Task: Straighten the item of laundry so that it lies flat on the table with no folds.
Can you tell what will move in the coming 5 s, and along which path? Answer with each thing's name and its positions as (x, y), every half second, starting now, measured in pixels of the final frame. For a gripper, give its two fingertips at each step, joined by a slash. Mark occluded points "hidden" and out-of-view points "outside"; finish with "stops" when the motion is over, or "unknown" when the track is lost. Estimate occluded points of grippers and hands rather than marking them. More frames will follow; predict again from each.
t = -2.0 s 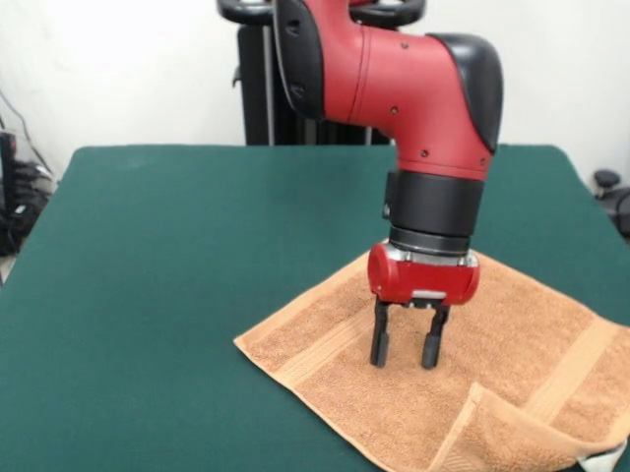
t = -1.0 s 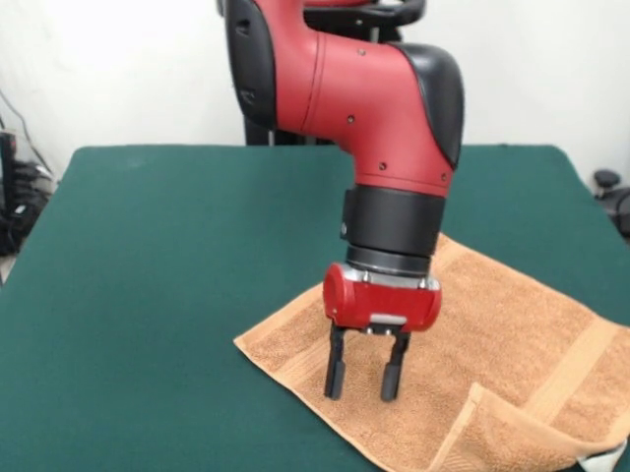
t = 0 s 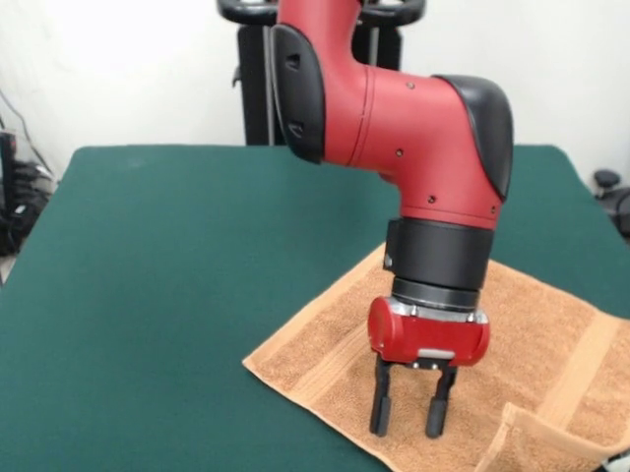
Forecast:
gripper: (436, 441)/(394, 438) (443, 443)/(401, 440) (450, 455)/(406, 451) outside outside outside outside outside (532, 459)/(485, 454) (547, 421)/(495, 415) (528, 396)/(476, 390)

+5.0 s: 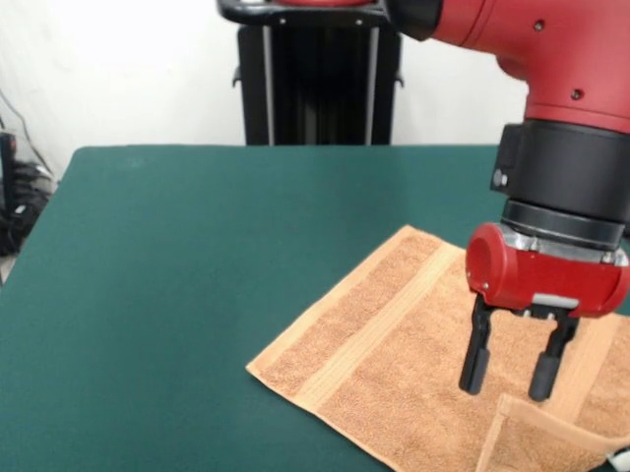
orange towel: (470, 370) (470, 370) (470, 370) (470, 370) (470, 370) (470, 370) (470, 370) (471, 371) (479, 377) (521, 406) (540, 419)
gripper: (537, 403)/(485, 396) (510, 385)/(461, 378) (498, 377)/(452, 371) (495, 378)/(448, 372) (484, 384)/(439, 379) (465, 392)/(424, 388) (447, 401)/(407, 397) (449, 412)/(408, 408) (460, 417)/(419, 413) (536, 455)/(491, 450) outside/(528, 469)

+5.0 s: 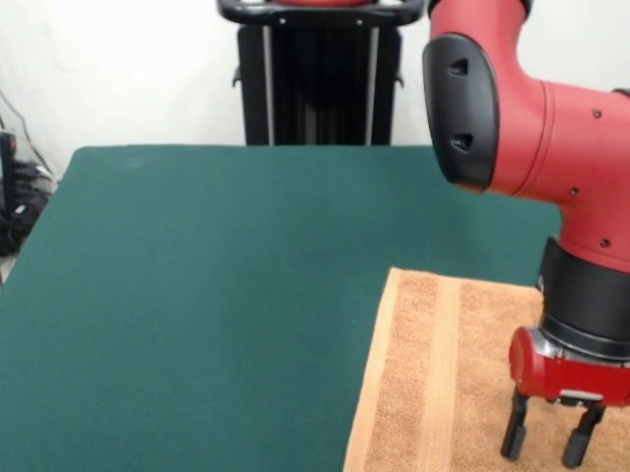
orange towel: (541, 420) (541, 420) (538, 418) (533, 415) (531, 413) (528, 411) (514, 399) (492, 377) (469, 354) (458, 347) (449, 344)
gripper: outside/(528, 469) (572, 465)/(523, 457) (518, 432)/(472, 425) (486, 398)/(445, 392) (481, 391)/(440, 386) (477, 388)/(437, 383) (467, 380)/(428, 375) (446, 356)/(409, 351) (421, 335)/(387, 331) (406, 329)/(373, 325) (399, 328)/(366, 324)

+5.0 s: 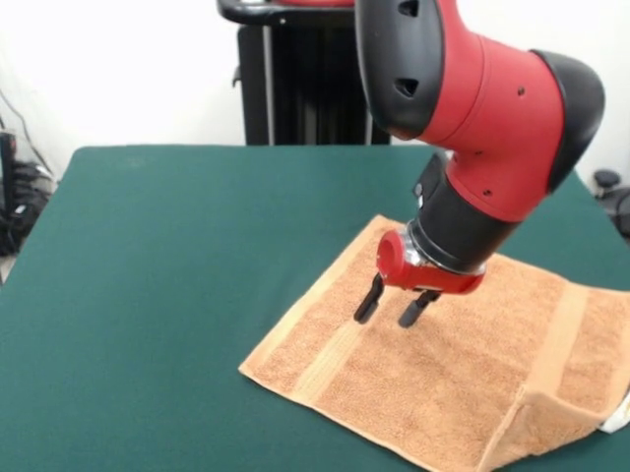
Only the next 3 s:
orange towel: (449, 344) (432, 339) (424, 341) (391, 335) (335, 335) (212, 367) (116, 395)
gripper: (399, 328)/(366, 324) (380, 322)/(349, 317) (371, 320)/(341, 315) (338, 313)/(308, 308) (291, 316)/(259, 310) (184, 349)/(145, 341) (6, 408)/outside

